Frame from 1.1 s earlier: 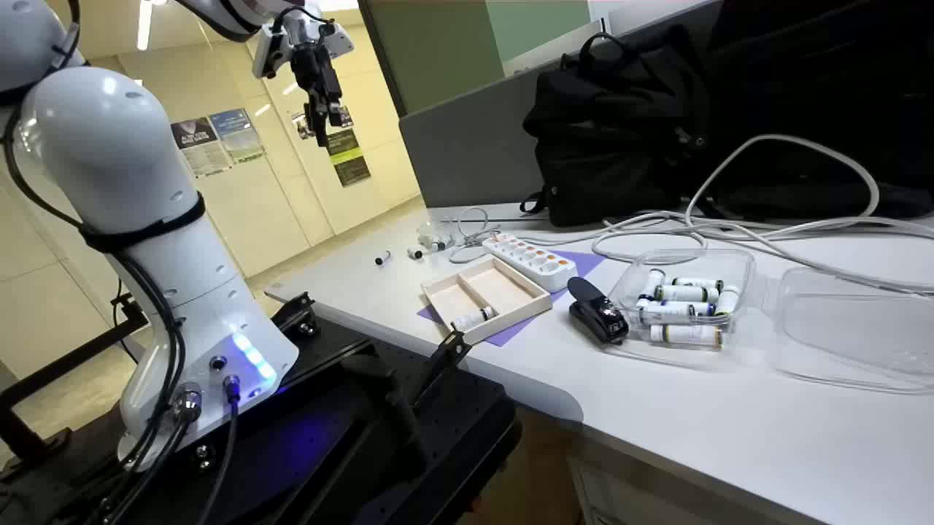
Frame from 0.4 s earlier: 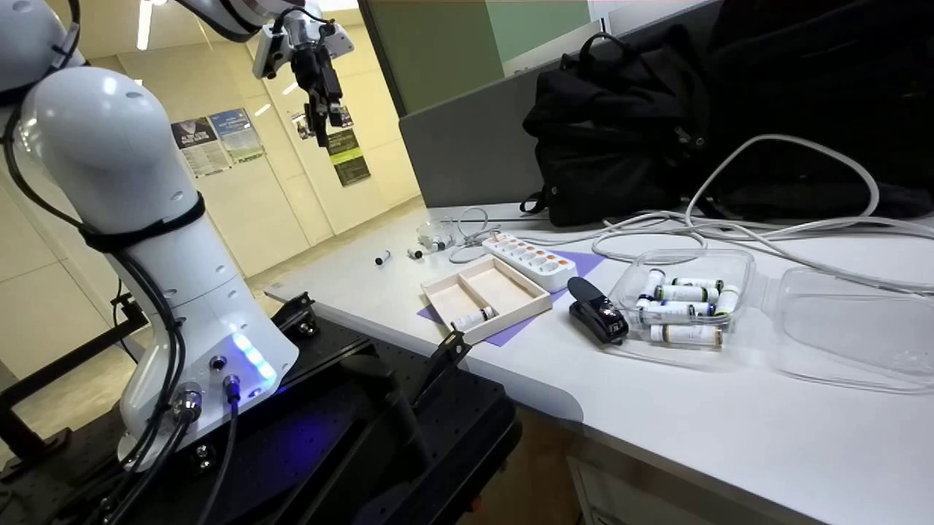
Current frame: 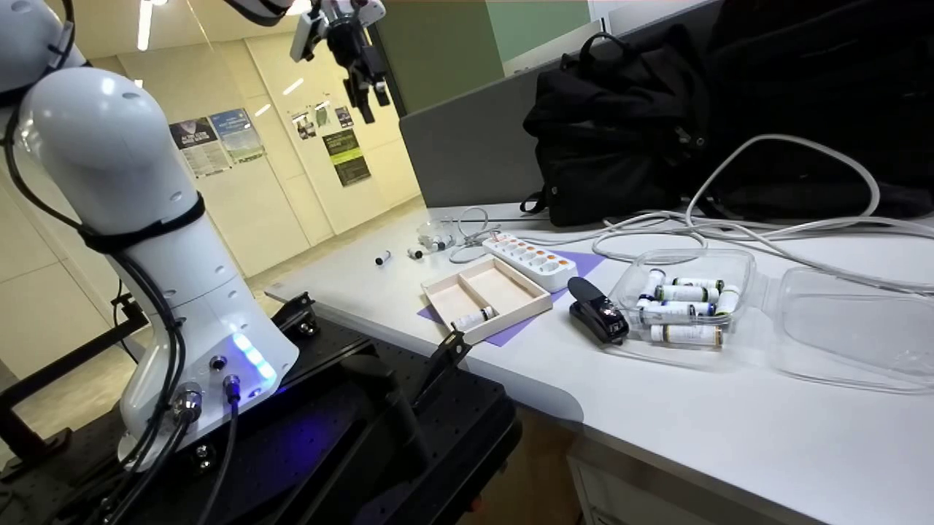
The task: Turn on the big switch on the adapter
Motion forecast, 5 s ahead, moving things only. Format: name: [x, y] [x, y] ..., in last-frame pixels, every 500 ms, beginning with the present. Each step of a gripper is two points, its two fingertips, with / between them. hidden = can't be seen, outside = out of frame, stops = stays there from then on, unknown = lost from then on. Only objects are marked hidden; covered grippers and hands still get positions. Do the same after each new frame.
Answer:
gripper: [385, 105]/[370, 122] [464, 70]/[438, 76] [469, 73]/[443, 79] [479, 91]/[454, 95] [489, 165]/[479, 165] [491, 188]/[491, 188] [494, 193]/[494, 193] [496, 194]/[496, 194] [504, 209]/[504, 209] [509, 220]/[509, 220] [504, 230]/[504, 230]

